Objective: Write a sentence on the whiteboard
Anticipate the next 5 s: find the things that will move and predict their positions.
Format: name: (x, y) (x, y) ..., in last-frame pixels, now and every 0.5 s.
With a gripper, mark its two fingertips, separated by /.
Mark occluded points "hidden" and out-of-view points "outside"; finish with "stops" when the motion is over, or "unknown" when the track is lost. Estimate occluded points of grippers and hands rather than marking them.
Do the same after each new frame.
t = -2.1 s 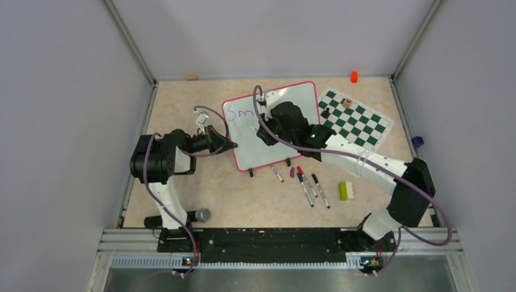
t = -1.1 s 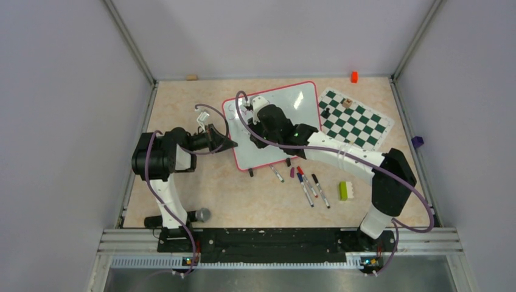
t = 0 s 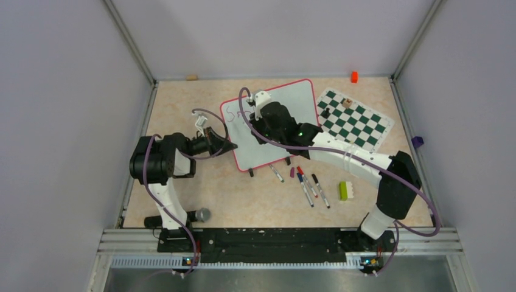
robot's right gripper: (253, 131)/(254, 131) (253, 134)/(254, 133) (251, 134)/(252, 134) (250, 134)/(250, 134) (250, 137)/(250, 136) (251, 145)/(252, 144) (252, 144)/(252, 143) (250, 139)/(251, 139) (252, 138)/(253, 138) (253, 141)/(254, 141) (252, 144)/(253, 144)

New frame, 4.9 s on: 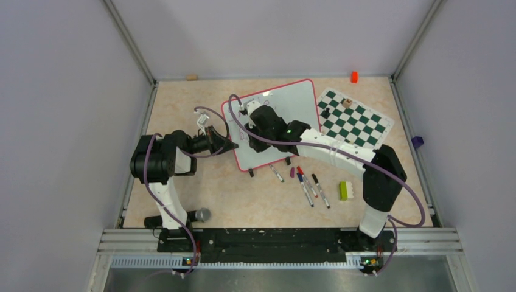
white marker with purple ink: (252, 141) (253, 139) (257, 136) (258, 136) (261, 136) (262, 135) (260, 132) (258, 132) (258, 135) (261, 139) (263, 139)
robot's right gripper: (252, 144)/(253, 144) (251, 145)/(252, 144) (258, 137)/(259, 136) (259, 137)/(260, 137) (262, 138)/(263, 137) (263, 136)/(264, 136) (261, 132)/(262, 132) (259, 134)/(259, 134) (259, 137)/(259, 136) (263, 141)/(263, 141) (265, 141)/(265, 140)

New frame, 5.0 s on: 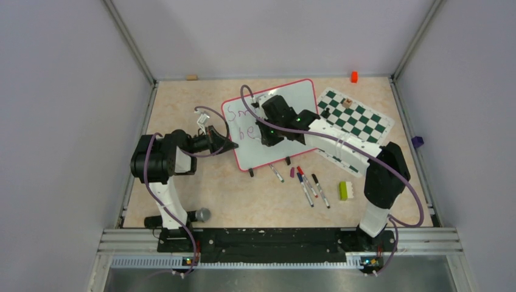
white marker with purple ink: (263, 139) (271, 129) stops
robot's right gripper: (265, 141)/(265, 140) (271, 130)/(272, 130) stops

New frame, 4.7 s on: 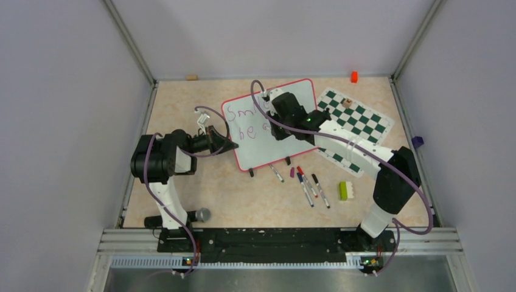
white marker with purple ink: (273, 130) (273, 130) (273, 130) (273, 130) (274, 128) (275, 130) (275, 135) (272, 136) (276, 128) (281, 121) (282, 126)
robot's right gripper: (275, 132)/(275, 131) (275, 130)/(275, 130) (275, 131)/(276, 131) (275, 131)/(276, 130) (276, 129)/(276, 128) (276, 128)/(276, 127) (276, 138)/(277, 137) (272, 138)/(273, 138) (273, 130)/(274, 130) (281, 121)/(282, 121) (282, 130)/(282, 130)

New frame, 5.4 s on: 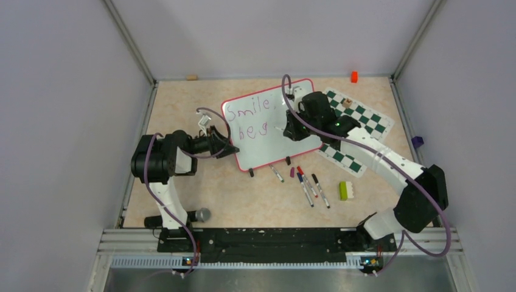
white marker with purple ink: (285, 132) (285, 127) (285, 127) (287, 126) (290, 126) (291, 127) (277, 125) (271, 127) (269, 129) (267, 131) (264, 138)
robot's left gripper: (238, 145)/(239, 149) (227, 145)/(230, 150) (202, 142)/(204, 142) (179, 161)/(198, 153) (172, 166)/(189, 153) (195, 156)/(211, 148) (208, 144)/(218, 141) (239, 128)/(251, 142) (257, 132)/(262, 146) (260, 134)/(265, 147) (255, 131)/(261, 147)
robot's right gripper: (286, 133)/(286, 133) (287, 130)/(288, 129) (286, 129)/(287, 128) (287, 128)/(288, 128) (295, 126)/(296, 125) (295, 129)/(296, 129) (281, 129)/(282, 129) (270, 128)/(271, 128) (271, 134)/(271, 134) (267, 135)/(268, 135) (269, 139)/(269, 139)

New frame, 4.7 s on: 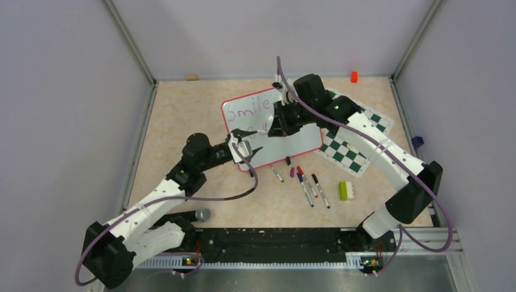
white marker with purple ink: (267, 131) (263, 142) (263, 144) (263, 144) (263, 143) (264, 142) (290, 132) (292, 130) (293, 128) stops
robot's left gripper: (257, 132)/(262, 146) (256, 133)/(261, 146) (260, 139)/(262, 145) (262, 144)/(262, 145) (261, 142)/(261, 143) (261, 142)/(261, 143) (242, 127)/(254, 137) (214, 144)/(225, 142) (227, 148)/(235, 148) (238, 148)/(241, 149) (243, 146)/(243, 146)
robot's right gripper: (270, 134)/(270, 134) (266, 143)/(266, 143) (264, 146)/(265, 145) (263, 146)/(265, 145) (264, 142)/(266, 141) (263, 140)/(263, 140) (289, 131)/(290, 130) (298, 129)/(299, 129) (294, 126)/(295, 126) (294, 128)/(295, 127) (300, 124)/(300, 123)

